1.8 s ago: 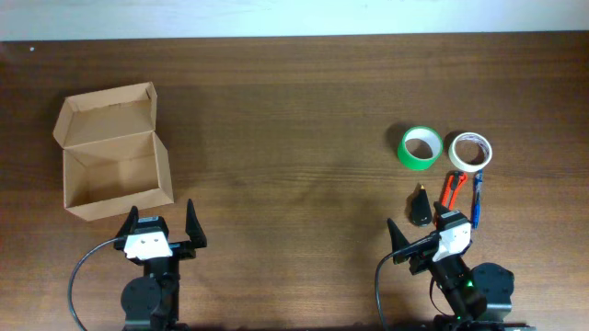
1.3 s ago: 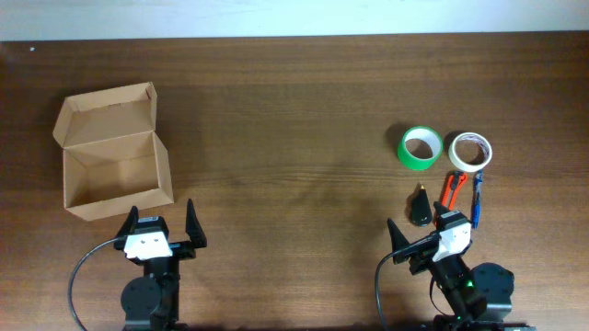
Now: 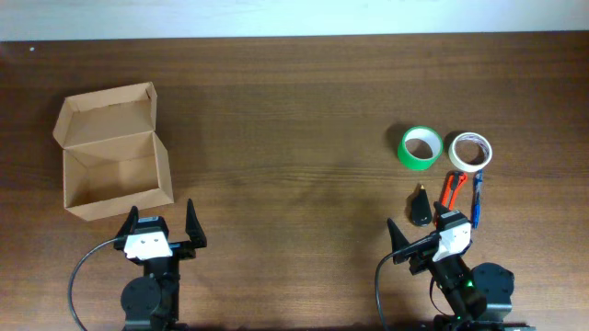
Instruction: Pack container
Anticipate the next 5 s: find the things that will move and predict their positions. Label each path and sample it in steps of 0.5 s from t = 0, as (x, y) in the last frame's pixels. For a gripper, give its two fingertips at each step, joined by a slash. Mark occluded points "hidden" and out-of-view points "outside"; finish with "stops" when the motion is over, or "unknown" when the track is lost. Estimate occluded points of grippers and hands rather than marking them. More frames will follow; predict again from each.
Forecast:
open cardboard box: (113, 152) (113, 152) (113, 152) (113, 152) (113, 152) (113, 152) (118, 159) (141, 134) (214, 74) (296, 105) (319, 120)
robot's left gripper: (137, 209)/(187, 201) (143, 208)/(192, 201) (108, 164)/(167, 155) (89, 94)/(150, 89) (134, 133)/(173, 130) (158, 164)/(184, 157) (169, 166)/(169, 166) (191, 131)/(191, 131) (277, 96)/(278, 96) (348, 137)/(348, 137) (362, 145)/(362, 145)
robot's right gripper: (390, 220)/(433, 204) (391, 219)/(434, 204) (420, 182)/(470, 177) (441, 95)/(490, 102) (429, 121)/(474, 130) (439, 129)/(487, 139) (440, 129)/(487, 140) (440, 128)/(487, 140) (441, 139)/(489, 151) (481, 147)/(536, 167) (493, 150)/(548, 175)

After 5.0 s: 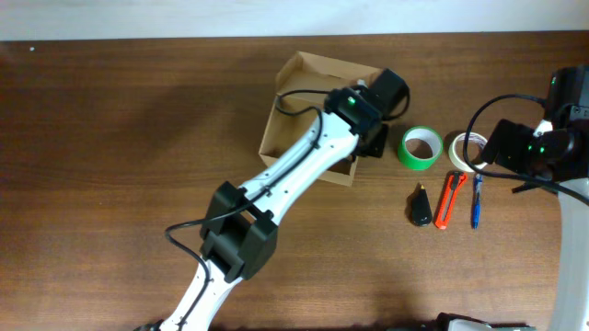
open cardboard box: (319, 120) (318, 128) stops
robot's left gripper: (362, 145)/(362, 145) (355, 157)/(355, 157) (347, 157)/(360, 160) (338, 134)/(361, 141) (240, 52)/(282, 55) outside/(48, 77) outside/(22, 136) outside/(16, 141) stops
robot's right gripper: (493, 150)/(548, 175) (492, 149)/(547, 175) (492, 149)/(546, 175) (492, 149)/(546, 174) (491, 148)/(546, 174) (446, 132)/(481, 145) (384, 147)/(419, 149) (399, 135)/(435, 139) (416, 145)/(448, 153) (419, 149)/(438, 154) (438, 152)/(441, 153)

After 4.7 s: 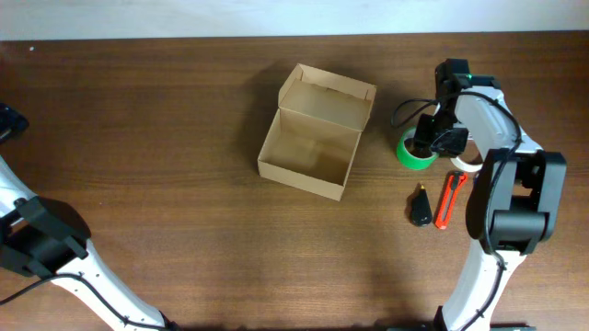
green tape roll: (418, 148) (420, 147) (438, 106) (371, 86) (311, 117) (296, 138) (293, 140) (292, 146) (299, 142) stops
robot's right gripper: (422, 149)/(440, 154) (440, 152)/(441, 153) (456, 117)/(456, 117) (396, 74)/(397, 74) (324, 111)/(324, 111) (313, 128)/(314, 128) (309, 132)/(309, 132) (309, 139)/(310, 139) (313, 135)/(319, 133) (311, 137)/(322, 134) (305, 124)/(321, 117)

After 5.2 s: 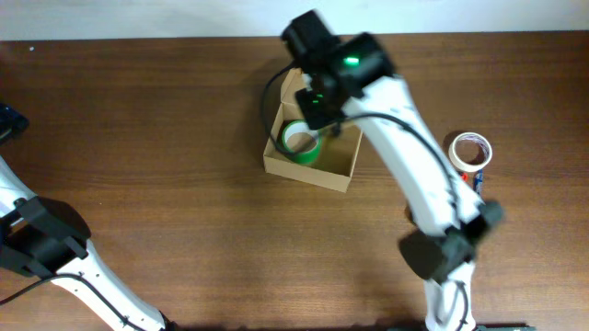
white tape roll: (470, 152) (470, 152) (470, 152) (470, 152) (470, 152) (470, 152) (471, 154) (457, 151) (411, 137) (365, 122) (331, 116)
robot's right gripper: (321, 112)/(341, 104) (463, 94)/(487, 96) (486, 152)/(509, 161) (480, 175)/(500, 187) (479, 158)/(499, 171) (479, 155)/(496, 168) (475, 162)/(489, 174) (483, 171)/(484, 172) (489, 154)/(489, 154) (427, 84)/(428, 83) (324, 116)/(325, 116)

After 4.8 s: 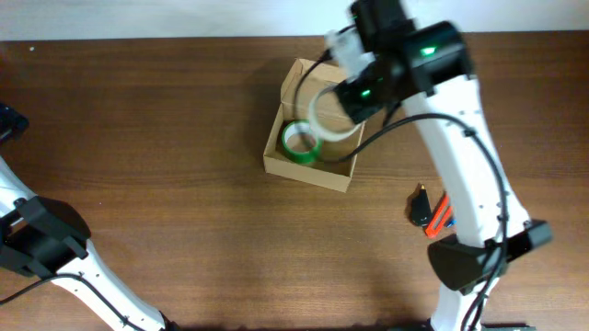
white tape roll: (335, 113) (322, 121) (310, 129) (301, 135) stops
robot's right gripper: (347, 103)/(348, 102) (306, 116)/(306, 116) (316, 119)/(317, 118) (314, 126)/(315, 125) (315, 129)/(317, 128) (310, 131)/(322, 124) (309, 107)/(325, 99) (370, 72)/(397, 63) (468, 177)/(502, 182) (417, 206)/(445, 211) (408, 201)/(434, 205)

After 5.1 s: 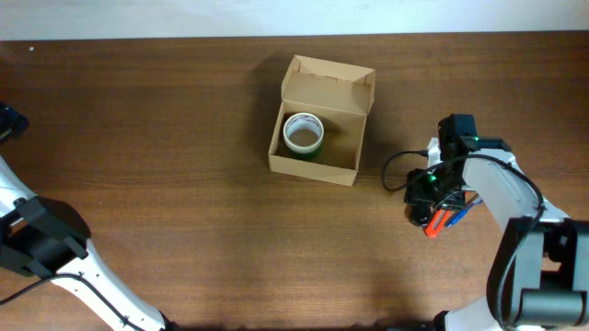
small black bottle with yellow tip: (421, 207) (421, 207) (420, 208) (420, 176) (413, 106) (345, 120) (333, 108) (339, 124) (339, 145) (338, 151) (338, 153)
robot's right gripper: (406, 200)/(432, 205) (410, 203)/(436, 206) (416, 207)/(424, 207) (414, 180)/(421, 181) (412, 91)/(422, 90) (329, 124)/(335, 116) (327, 104)/(335, 103) (338, 121)/(346, 122) (338, 144)/(346, 145) (335, 148)/(343, 149) (332, 149)/(343, 151)

